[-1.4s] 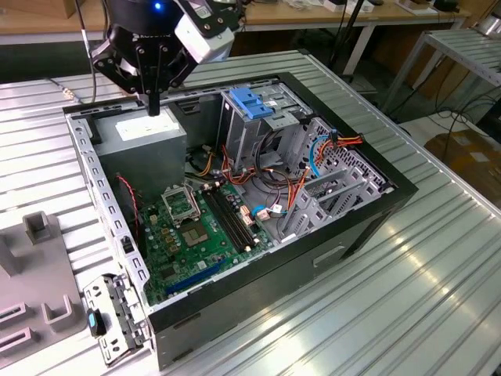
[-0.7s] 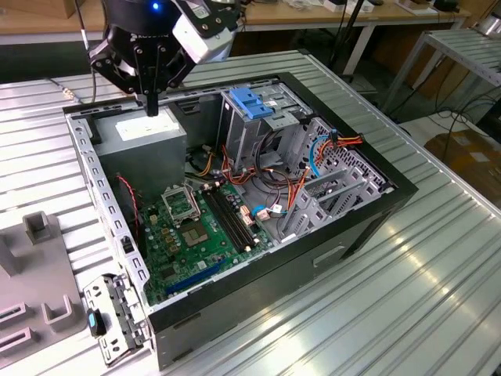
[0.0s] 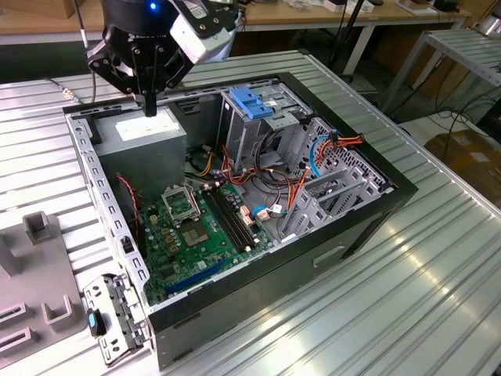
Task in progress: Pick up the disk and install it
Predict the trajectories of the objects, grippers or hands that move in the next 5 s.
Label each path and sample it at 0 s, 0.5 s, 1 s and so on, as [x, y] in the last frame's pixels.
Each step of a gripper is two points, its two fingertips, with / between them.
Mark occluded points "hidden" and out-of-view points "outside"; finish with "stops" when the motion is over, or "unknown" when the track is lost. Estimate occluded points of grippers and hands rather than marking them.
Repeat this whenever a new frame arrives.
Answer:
gripper: [154, 116]/[153, 116] [152, 116]/[151, 116] [150, 117]/[150, 117] [148, 117]/[148, 117] [147, 117]/[146, 117] [145, 118]/[144, 118] [143, 118]/[143, 118] [141, 119]/[141, 119] [140, 119]/[139, 119] [137, 119]/[137, 119] [135, 120]/[134, 120]

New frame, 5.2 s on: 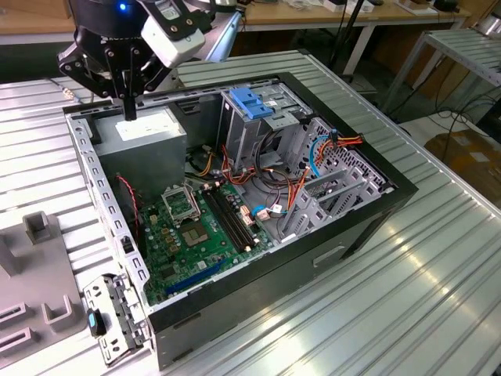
gripper: [134, 120]/[134, 120] [132, 121]/[131, 121] [130, 121]/[129, 121] [128, 121]/[127, 121] [126, 122]/[125, 122] [124, 122]/[123, 122] [122, 123]/[122, 123] [120, 123]/[119, 123] [118, 124]/[117, 124] [116, 124]/[115, 124] [113, 124]/[113, 125]

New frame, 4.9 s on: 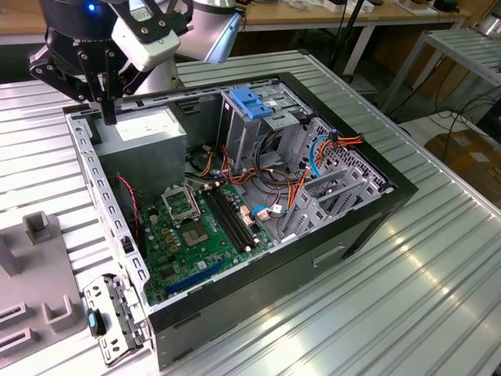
gripper: [114, 124]/[113, 124] [111, 125]/[111, 125] [109, 125]/[109, 125] [108, 126]/[107, 126] [106, 126]/[105, 126] [103, 127]/[103, 127] [101, 127]/[100, 127] [98, 128]/[98, 128] [95, 128]/[95, 128] [92, 129]/[92, 129] [90, 130]/[89, 130]

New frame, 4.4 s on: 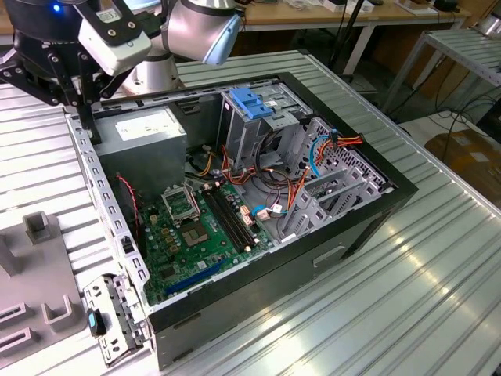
gripper: [93, 129]/[92, 129] [90, 129]/[90, 130] [88, 130]/[87, 130] [85, 130]/[85, 131] [83, 131]/[82, 131] [80, 132]/[79, 132] [77, 132]/[77, 132] [75, 133]/[74, 133] [72, 133]/[72, 133] [69, 134]/[69, 134] [62, 135]/[61, 135]

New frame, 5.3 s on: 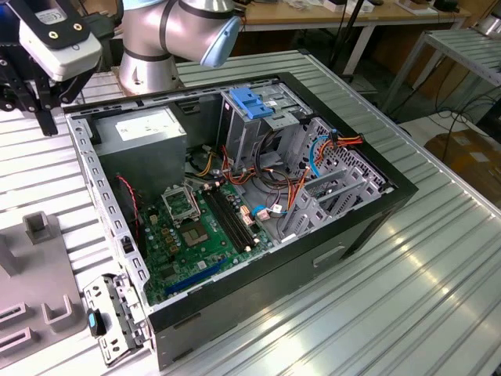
gripper: [55, 136]/[55, 136] [47, 137]/[47, 137] [42, 138]/[41, 138] [39, 139]/[38, 139] [36, 139]/[35, 139] [31, 140]/[31, 140] [26, 141]/[26, 141] [21, 143]/[20, 143] [16, 144]/[16, 144] [11, 145]/[10, 145] [6, 146]/[5, 146]

